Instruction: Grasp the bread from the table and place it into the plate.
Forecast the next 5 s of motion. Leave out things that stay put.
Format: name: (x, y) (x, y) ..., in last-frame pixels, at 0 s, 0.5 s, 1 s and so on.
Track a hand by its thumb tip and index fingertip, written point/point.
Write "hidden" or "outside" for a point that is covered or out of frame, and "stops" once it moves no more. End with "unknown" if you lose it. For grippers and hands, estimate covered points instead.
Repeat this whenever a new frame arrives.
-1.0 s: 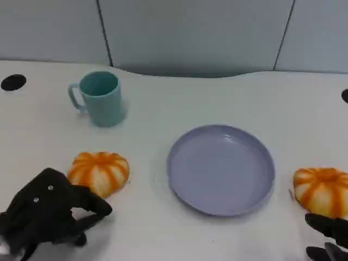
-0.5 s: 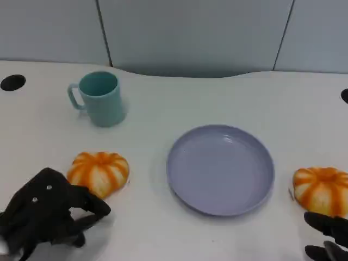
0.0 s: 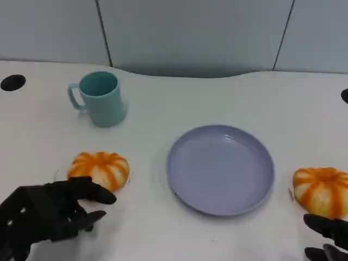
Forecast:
orange striped bread roll: (99, 175) (99, 175) (99, 175) (99, 175) (99, 175) (99, 174) (98, 172) (98, 170) (97, 168) (99, 169) (102, 166)
left robot hand: (104, 213)/(114, 200) (78, 223)/(97, 171) (76, 207)/(107, 153) (76, 196)/(115, 142) (83, 202)/(118, 151) (87, 203)/(115, 152) (90, 198)/(111, 150) (91, 196)/(111, 149) (94, 194)/(111, 149) (95, 194)/(109, 149) (96, 192)/(109, 148)
right robot hand: (325, 245)/(305, 218) (319, 244)/(300, 217) (315, 245)/(296, 217) (312, 245)/(294, 217) (315, 247)/(296, 218) (319, 250)/(298, 220) (323, 251)/(301, 219) (324, 251)/(302, 218) (325, 252)/(303, 218) (327, 251)/(304, 217) (327, 250)/(303, 216)

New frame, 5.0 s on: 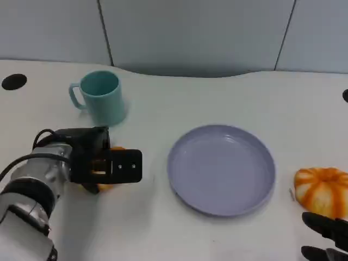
orange striped bread roll: (102, 166) (109, 149) (139, 149) (176, 154) (213, 158) (221, 162) stops
left robot hand: (96, 192)/(109, 148) (112, 177)/(112, 134) (140, 176)/(143, 135) (172, 178)/(181, 139) (203, 181)/(218, 143) (206, 184)/(229, 145) (205, 184)/(236, 137) (201, 182)/(227, 123) (160, 165)/(180, 107) (127, 176)/(141, 130) (108, 207)/(120, 184)
right robot hand: (327, 250)/(303, 216) (327, 250)/(304, 216) (323, 251)/(300, 217) (318, 253)/(296, 219) (313, 254)/(292, 220) (320, 256)/(289, 221) (320, 257)/(289, 222) (319, 256)/(290, 221) (316, 255)/(292, 220) (317, 255)/(296, 220) (317, 255)/(297, 222)

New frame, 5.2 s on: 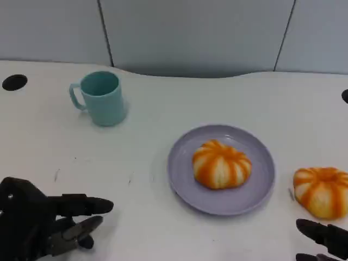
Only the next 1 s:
right robot hand: (318, 255)/(298, 223) (322, 252)/(302, 220) (325, 250)/(304, 218)

